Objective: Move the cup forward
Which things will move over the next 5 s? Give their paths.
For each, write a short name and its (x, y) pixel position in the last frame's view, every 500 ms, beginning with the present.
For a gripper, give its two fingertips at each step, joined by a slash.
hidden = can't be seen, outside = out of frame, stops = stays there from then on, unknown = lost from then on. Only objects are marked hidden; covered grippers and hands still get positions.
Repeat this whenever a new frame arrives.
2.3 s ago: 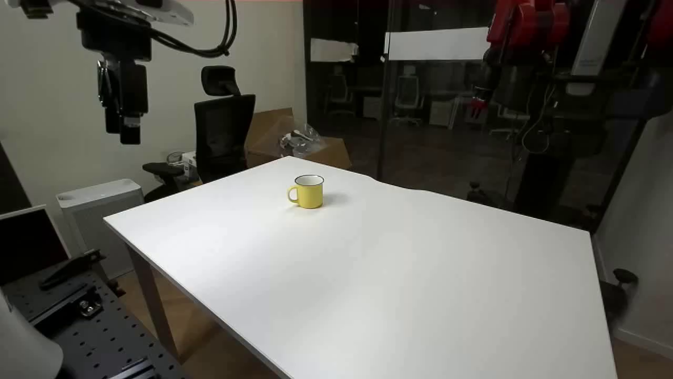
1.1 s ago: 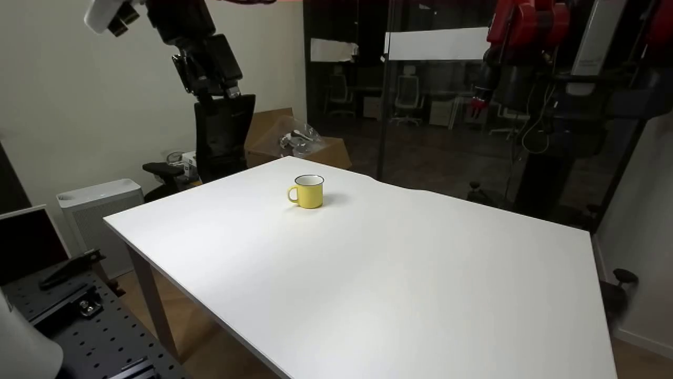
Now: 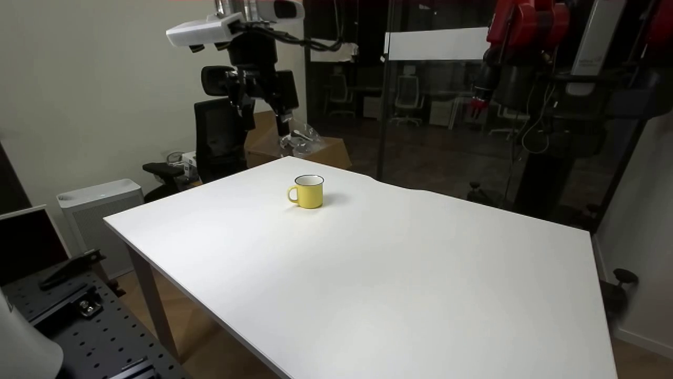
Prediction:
gripper: (284, 134)/(253, 129) (282, 131)/(250, 126) (307, 129)/(276, 125) (325, 140)/(296, 136) (332, 146)/(304, 142) (328, 163)/(302, 159) (337, 166)/(311, 162) (344, 173)/(319, 169) (332, 178)/(307, 174) (327, 180)/(302, 177) (333, 177)/(308, 175)

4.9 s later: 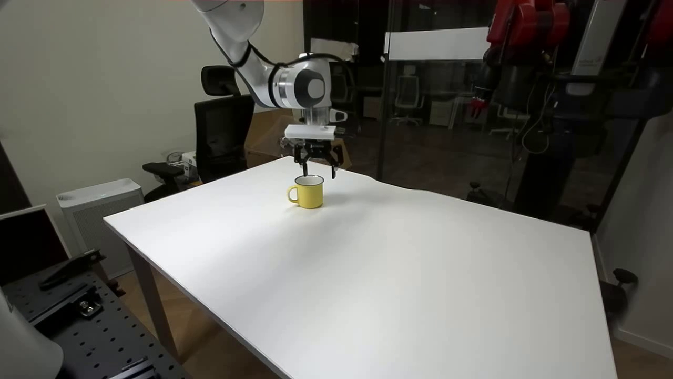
gripper: (333, 177)/(308, 175) (339, 182)/(314, 180) (349, 184)/(323, 182) (345, 179)/(321, 177) (344, 178)/(319, 176) (341, 177)/(317, 176) (334, 179)/(310, 177) (333, 187)/(313, 185) (327, 193)/(319, 192) stops

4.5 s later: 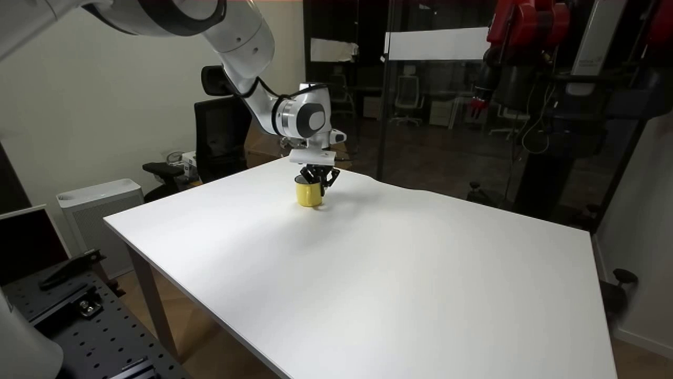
yellow mug: (308, 191) (307, 191) (305, 191) (299, 193) (272, 206) (249, 221) stops
gripper: (324, 194)/(321, 194) (323, 195)/(320, 194) (322, 195)/(319, 195) (315, 195)/(312, 195) (290, 209)/(287, 209) (264, 229)/(261, 228) stops

